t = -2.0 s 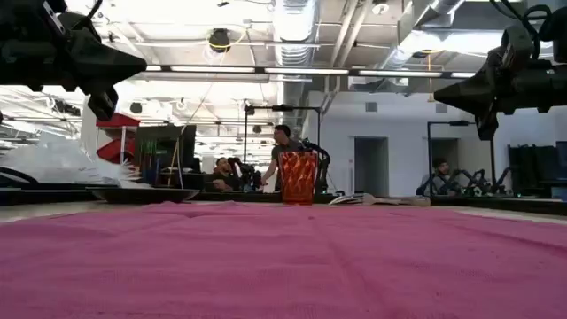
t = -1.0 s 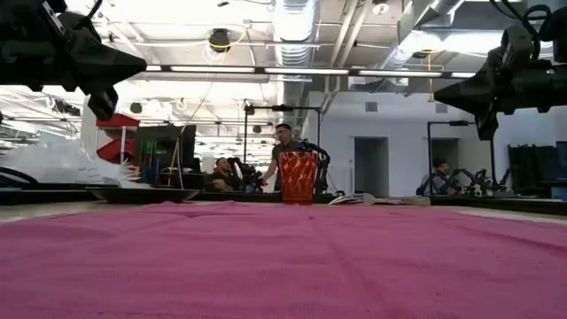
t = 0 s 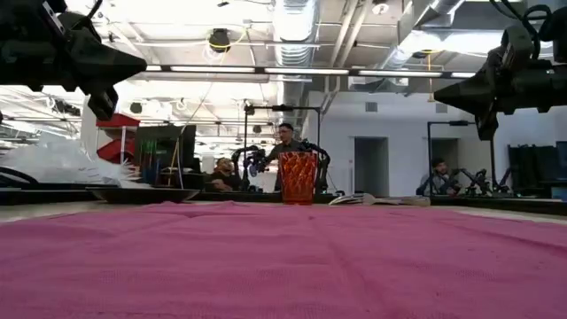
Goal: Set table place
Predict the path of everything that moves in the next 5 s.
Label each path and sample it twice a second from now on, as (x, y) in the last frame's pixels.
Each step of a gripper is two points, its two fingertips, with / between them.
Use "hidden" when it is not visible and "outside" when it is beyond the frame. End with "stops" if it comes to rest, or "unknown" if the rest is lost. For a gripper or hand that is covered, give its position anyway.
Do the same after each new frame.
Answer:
left gripper: (146, 63)/(146, 67) (152, 68)/(152, 73) (152, 67)/(152, 73) (142, 62)/(142, 67) (132, 58)/(132, 62) (131, 58)/(131, 63) (130, 59)/(130, 63) (129, 59)/(129, 64) (134, 62)/(134, 66) (138, 64)/(138, 69) (144, 68)/(144, 72)

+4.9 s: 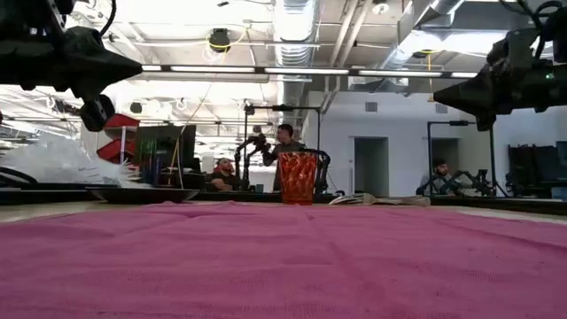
left gripper: (142, 66)/(142, 71) (151, 74)/(151, 78) outside (166, 12)/(166, 16) (170, 57)/(168, 59) (178, 87)/(174, 90) (183, 98)/(179, 101) (187, 106)/(182, 108) (184, 123)/(178, 125) (170, 177)/(162, 178) (168, 202)/(159, 204)
right gripper: (433, 94)/(433, 98) (434, 78)/(434, 83) (437, 31)/(437, 34) (416, 15)/(417, 18) (392, 102)/(397, 108) (402, 165)/(415, 172) (407, 190)/(422, 195) (408, 205)/(422, 207) (408, 206)/(413, 207) stops

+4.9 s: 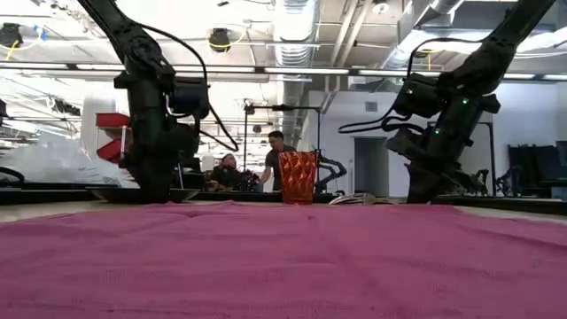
pink cloth napkin: (288, 248) (288, 248) (288, 247) (288, 241) (288, 234) (289, 227) (287, 214) (287, 200) (285, 197) (283, 197) (283, 219)
left gripper: (165, 202)/(156, 204) (180, 203)/(174, 204) (175, 196)/(169, 196) (173, 166)/(168, 166) (173, 140)/(167, 141) (166, 125)/(160, 125) (149, 74)/(142, 74) (89, 41)/(79, 39) (26, 34)/(22, 34) (0, 61)/(0, 61) (0, 89)/(0, 89)
right gripper: (408, 205)/(414, 206) (408, 205)/(414, 206) (408, 200)/(414, 201) (406, 173)/(411, 175) (414, 144)/(419, 147) (422, 118)/(427, 121) (434, 84)/(439, 88) (466, 64)/(473, 68) (494, 63)/(502, 68) outside outside

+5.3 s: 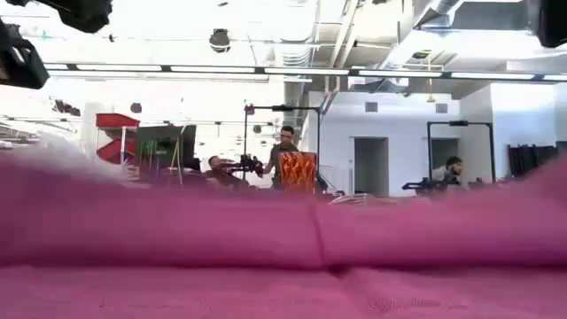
pink cloth napkin: (283, 252) (283, 259) (283, 259) (283, 259) (283, 259) (283, 259) (283, 259) (283, 259) (282, 258) (276, 253) (302, 233)
left gripper: outside outside outside (72, 123)/(66, 125) (170, 155)/(162, 158) (159, 160)/(152, 164) (100, 186)/(95, 192) (55, 206)/(51, 212) (63, 201)/(57, 204) (84, 171)/(77, 173) (181, 82)/(177, 85)
right gripper: outside outside outside outside (493, 208)/(518, 220) (439, 201)/(461, 205) (440, 165)/(461, 178) (442, 137)/(461, 156) (449, 138)/(468, 158) (453, 139)/(472, 159) (451, 124)/(469, 146)

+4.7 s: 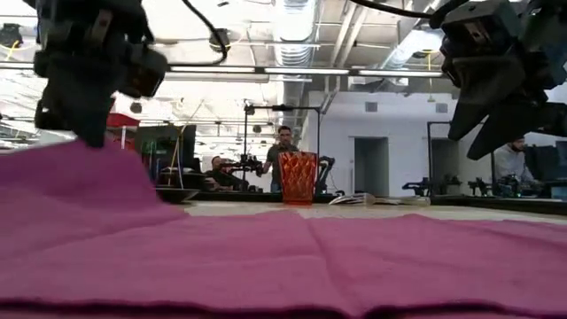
pink cloth napkin: (270, 249) (323, 222) (421, 222) (461, 240) (461, 253) stops
left gripper: (100, 145)/(93, 146) (236, 39)/(233, 43) (405, 48)/(403, 54) (503, 44)/(501, 75) (501, 59)/(498, 106) (440, 99)/(436, 134) (364, 146)/(359, 159) (286, 168)/(281, 172) (234, 127)/(230, 132) (200, 56)/(198, 61) (182, 37)/(179, 43)
right gripper: (453, 139)/(472, 159) (449, 114)/(467, 138) (435, 93)/(459, 112) (443, 83)/(467, 100) (461, 55)/(478, 85) (470, 50)/(484, 87) (474, 69)/(490, 106) (472, 69)/(484, 99) (429, 85)/(451, 112) (361, 120)/(406, 150) (334, 143)/(384, 172)

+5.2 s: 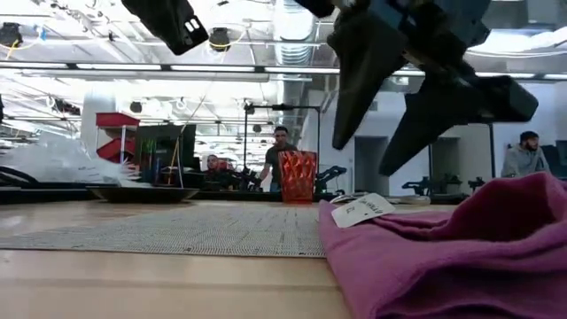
pink cloth napkin: (461, 253) (461, 253) (461, 253) (461, 253) (461, 253) (455, 254) (448, 255) (442, 249) (437, 236) (443, 240) (448, 243)
left gripper: (181, 48)/(177, 54) (182, 49)/(178, 55) (183, 49)/(179, 55) (183, 49)/(179, 55) (182, 49)/(178, 55) (182, 49)/(178, 55) (182, 50)/(178, 56) (182, 50)/(179, 56) (186, 55)/(182, 61) (197, 85)/(192, 90) (208, 115)/(203, 120)
right gripper: (338, 148)/(384, 175) (346, 174)/(387, 196) (348, 183)/(388, 206) (353, 186)/(369, 195) (340, 178)/(361, 193) (329, 193)/(344, 204) (318, 207)/(327, 214) (322, 179)/(328, 183) (342, 105)/(349, 108) outside outside

